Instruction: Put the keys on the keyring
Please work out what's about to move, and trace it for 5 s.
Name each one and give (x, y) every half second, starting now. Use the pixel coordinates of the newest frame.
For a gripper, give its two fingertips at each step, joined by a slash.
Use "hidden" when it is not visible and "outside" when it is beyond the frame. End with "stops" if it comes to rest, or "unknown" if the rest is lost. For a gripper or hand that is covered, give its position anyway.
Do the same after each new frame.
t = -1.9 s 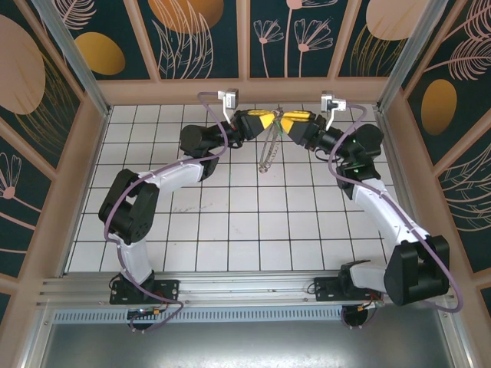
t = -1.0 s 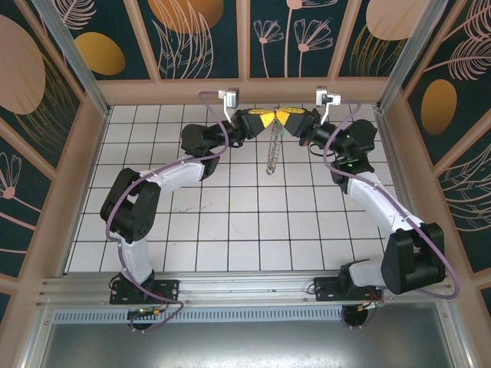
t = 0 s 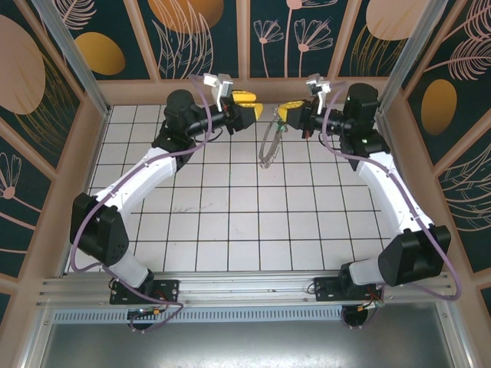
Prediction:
large metal keyring: (272, 140) (273, 140) (270, 147) stops
green-headed key: (283, 128) (282, 133) (279, 135) (276, 137) (276, 138) (274, 138) (274, 138) stops
robot's left gripper: (254, 97)/(261, 106) (254, 104)/(260, 115) (261, 120)/(264, 128) (265, 120)/(267, 128) (267, 120)/(268, 126) (268, 121)/(269, 127) (272, 124)/(271, 128) (271, 127)/(271, 127) stops
robot's right gripper: (280, 110)/(280, 110) (279, 116)/(279, 116) (276, 123)/(276, 123) (274, 125)/(274, 125) (274, 125)/(274, 125) (273, 125)/(273, 125) (272, 126)/(272, 126) (273, 126)/(273, 126) (271, 125)/(271, 125) stops

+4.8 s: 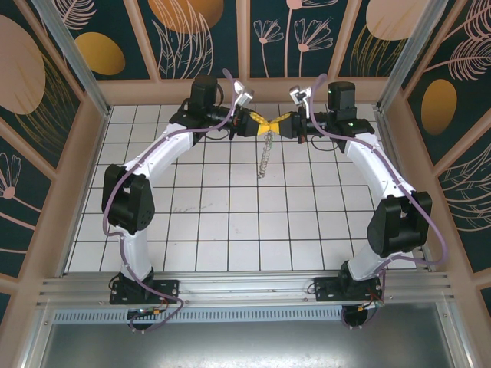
large metal keyring: (266, 150) (267, 146) (269, 141) (267, 138) (263, 136) (262, 135) (261, 136) (258, 136) (251, 131) (248, 129) (257, 133)
green-headed key: (270, 138) (271, 134) (272, 130) (272, 126) (270, 123) (268, 121) (267, 120) (266, 119) stops
robot's left gripper: (268, 128)/(268, 128) (273, 131)/(273, 131) (270, 124)/(270, 124) (262, 108)/(262, 108) (260, 107)/(260, 107) (260, 107)/(260, 107) (261, 107)/(261, 107) (261, 107)/(261, 107) (263, 110)/(263, 110) (260, 106)/(260, 106) (263, 105)/(263, 105)
robot's right gripper: (270, 126)/(270, 126) (275, 112)/(276, 108) (292, 119)/(296, 115) (296, 118)/(299, 115) (280, 117)/(283, 112) (271, 114)/(273, 109) (268, 114)/(268, 114) (268, 115)/(268, 114) (266, 121)/(266, 121) (258, 117)/(259, 117) (261, 127)/(263, 123)

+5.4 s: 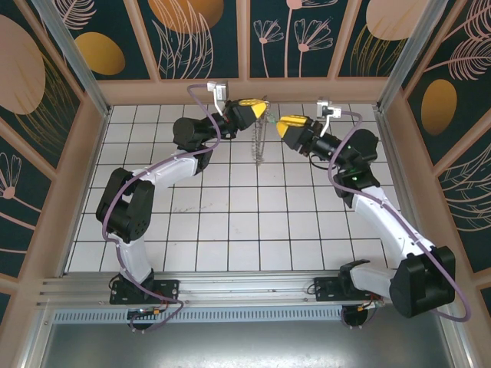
large metal keyring: (261, 133) (269, 134) (268, 134) (266, 134) (265, 134) (267, 136) (270, 137) (271, 144) (271, 146) (265, 151) (267, 151)
green-headed key: (272, 120) (271, 127) (270, 127) (270, 127) (270, 126) (276, 125) (282, 124) (280, 129) (278, 133) (275, 136) (275, 136)
robot's left gripper: (264, 104)/(264, 104) (263, 104)/(263, 104) (263, 105)/(263, 105) (263, 105)/(263, 105) (264, 105)/(264, 105) (264, 102)/(265, 107) (256, 101)/(260, 109) (265, 116)/(266, 123) (266, 117)/(266, 124) (272, 121)/(272, 126) (273, 121)/(272, 127)
robot's right gripper: (278, 123)/(281, 119) (276, 113)/(278, 111) (274, 108)/(275, 106) (270, 107)/(271, 105) (270, 105)/(270, 105) (272, 106)/(272, 106) (279, 108)/(279, 108) (277, 117)/(277, 117) (277, 121)/(277, 121) (273, 123)/(273, 123) (273, 124)/(273, 124)

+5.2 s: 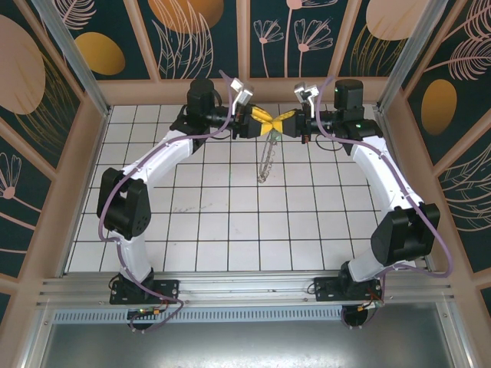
large metal keyring: (269, 151) (267, 148) (267, 146) (270, 140) (265, 137) (265, 136) (269, 138) (265, 137) (260, 137) (259, 133) (270, 137)
green-headed key: (275, 136) (276, 136) (276, 136) (270, 127) (272, 120) (273, 120) (274, 120) (274, 121) (270, 124) (264, 127) (275, 129)
robot's left gripper: (271, 121)/(271, 126) (270, 122)/(270, 123) (270, 123)/(270, 123) (267, 113)/(267, 113) (266, 109)/(266, 109) (268, 111)/(268, 111) stops
robot's right gripper: (273, 124)/(273, 124) (274, 123)/(274, 123) (275, 123)/(275, 121) (291, 124)/(296, 119) (281, 129)/(288, 124) (273, 124)/(280, 117) (270, 124)/(274, 120) (271, 124)/(272, 123) (260, 131)/(260, 130) (258, 131)/(259, 129) (282, 155)/(289, 150)

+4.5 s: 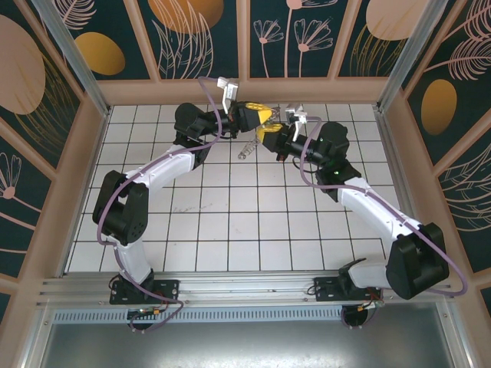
large metal keyring: (259, 133) (270, 137) (272, 135) (265, 133) (260, 132) (262, 134) (264, 134) (265, 135) (263, 132) (261, 134) (263, 136)
green-headed key: (264, 127) (275, 129) (276, 126) (265, 123) (264, 123) (265, 123) (266, 121) (267, 120) (270, 119) (273, 120) (276, 119)
robot's left gripper: (270, 112)/(270, 112) (271, 111)/(271, 111) (269, 108)/(269, 108) (261, 107)/(261, 107) (259, 104)/(259, 104) (260, 105)/(260, 105) (262, 106)/(262, 107) (264, 107)/(264, 107) stops
robot's right gripper: (258, 130)/(259, 129) (281, 155)/(289, 150) (289, 145)/(296, 142) (288, 131)/(294, 129) (269, 132)/(273, 130) (276, 131)/(282, 128) (271, 127)/(276, 122) (264, 127)/(270, 121) (263, 126)/(265, 124) (268, 127)/(268, 127) (269, 128)/(269, 127)

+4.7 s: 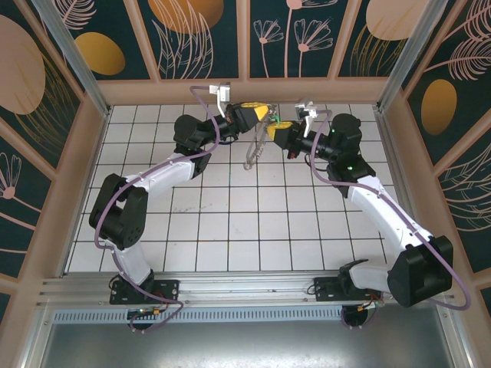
large metal keyring: (260, 136) (265, 136) (271, 136) (271, 136) (269, 136) (266, 136) (267, 137) (269, 138) (269, 138) (269, 138) (241, 138)
green-headed key: (275, 120) (277, 119) (278, 117) (279, 114) (280, 111) (279, 111) (280, 115) (279, 111) (278, 111) (277, 113) (249, 118)
robot's left gripper: (265, 107)/(265, 107) (266, 108)/(266, 108) (267, 109)/(267, 109) (267, 109)/(267, 109) (267, 109)/(267, 109) (267, 109)/(267, 109) (267, 109)/(267, 109) (267, 109)/(267, 109) (261, 105)/(264, 111) (228, 99)/(241, 109) (202, 92)/(222, 98)
robot's right gripper: (269, 128)/(269, 128) (270, 125)/(270, 124) (275, 125)/(275, 125) (277, 125)/(278, 125) (276, 117)/(277, 117) (277, 120)/(277, 120) (278, 124)/(278, 123) (276, 116)/(276, 116) (278, 116)/(278, 116) (274, 120)/(274, 120) (254, 127)/(255, 127)

